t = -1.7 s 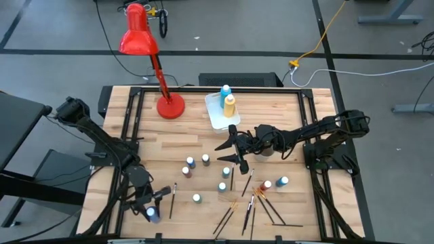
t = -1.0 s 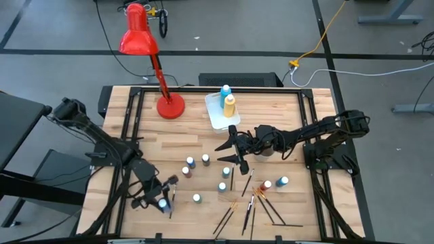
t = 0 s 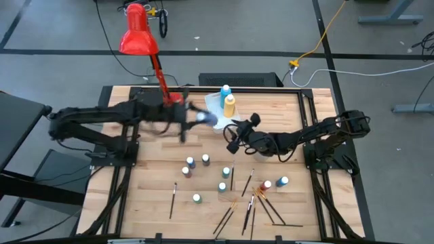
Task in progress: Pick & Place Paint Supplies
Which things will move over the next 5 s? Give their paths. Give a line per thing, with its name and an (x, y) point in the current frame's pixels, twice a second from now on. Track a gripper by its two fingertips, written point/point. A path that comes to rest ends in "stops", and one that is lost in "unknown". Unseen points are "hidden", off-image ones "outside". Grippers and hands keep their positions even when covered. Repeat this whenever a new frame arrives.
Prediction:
large blue paint bottle: (207, 119) (227, 111) (230, 111) (230, 113) stops
robot's left gripper: (211, 112)/(211, 118) (234, 99)/(234, 105) (237, 102)/(239, 107) (236, 100)/(237, 104) (228, 95)/(229, 100) (198, 94)/(199, 99) stops
robot's right gripper: (227, 127)/(232, 121) (251, 124)/(257, 119) (249, 130)/(255, 125) (249, 130)/(255, 125) (246, 127)/(252, 122) (220, 125)/(224, 117) (206, 124)/(208, 121) (214, 118)/(214, 118) (219, 119)/(219, 119) (225, 119)/(225, 119) (228, 121)/(228, 121)

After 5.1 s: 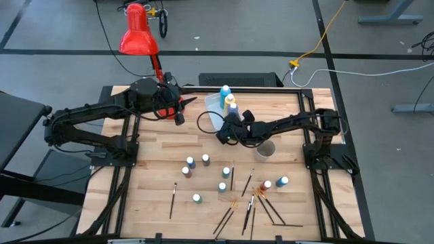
robot's right gripper: (229, 121)/(229, 121) (224, 123)/(224, 123) (232, 117)/(233, 116) (237, 125)/(238, 124) (238, 116)/(239, 115) (232, 133)/(233, 132) (237, 141)/(237, 141) (242, 156)/(241, 156) (240, 156)/(240, 155) (238, 143)/(238, 142) (238, 136)/(240, 130)

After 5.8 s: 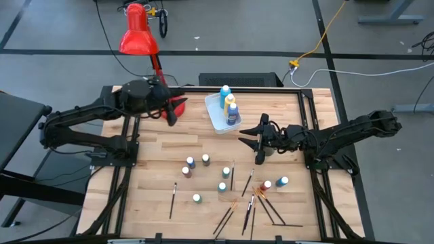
robot's left gripper: (185, 94)/(187, 98) (186, 120)/(187, 125) (187, 129)/(187, 134) (186, 138)/(185, 143) (189, 156)/(187, 160) (195, 154)/(193, 159) (193, 164)/(190, 168) (191, 171)/(187, 177) (193, 173)/(190, 179) (194, 172)/(192, 178) (184, 158)/(183, 166)
robot's right gripper: (238, 138)/(239, 132) (238, 136)/(239, 130) (238, 134)/(240, 126) (238, 151)/(236, 141) stops

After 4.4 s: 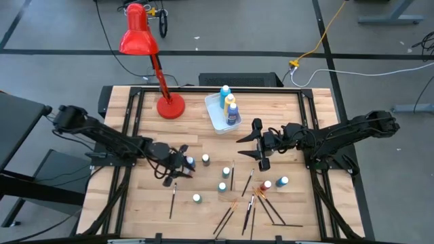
small dark red paint bottle: (186, 172) (186, 173) (186, 173) (186, 173) (186, 173) (186, 173) (186, 173) (192, 166) (207, 148) (216, 126) (212, 106)
robot's left gripper: (195, 172)/(193, 177) (185, 163)/(184, 170) (185, 163)/(186, 170) (187, 164)/(189, 171) (186, 163)/(188, 172) (185, 165)/(187, 174) (187, 168)/(188, 177) (187, 171)/(187, 178) (201, 172)/(200, 178) (215, 117)/(217, 123) (215, 98)/(218, 102)

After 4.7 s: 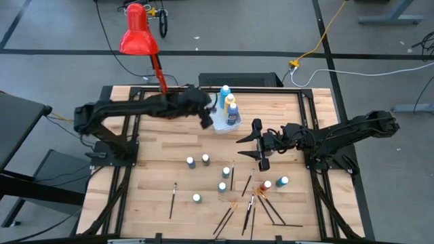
small dark red paint bottle: (211, 110) (213, 104) stops
small dark blue paint bottle: (191, 163) (191, 163) (191, 163) (191, 163) (191, 163) (191, 163) (191, 163) (194, 157) (199, 143) (205, 129) (209, 112)
robot's left gripper: (211, 104)/(214, 109) (214, 99)/(217, 103) (217, 96)/(219, 101) (216, 93)/(220, 101) (201, 121)/(203, 129) (196, 147)/(194, 157) (192, 155)/(191, 164) (190, 155)/(190, 164) (193, 157)/(193, 162) (206, 121)/(206, 127) (207, 99)/(208, 104)

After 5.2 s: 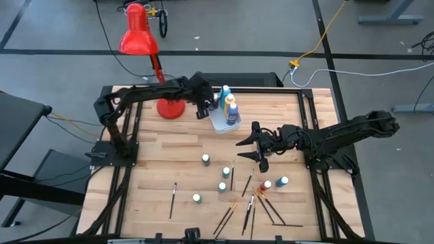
robot's left gripper: (208, 100)/(209, 105) (207, 95)/(208, 100) (211, 95)/(212, 100) (211, 90)/(213, 98) (212, 96)/(214, 103) (211, 137)/(209, 146) (210, 157)/(207, 165) (208, 151)/(206, 160) stops

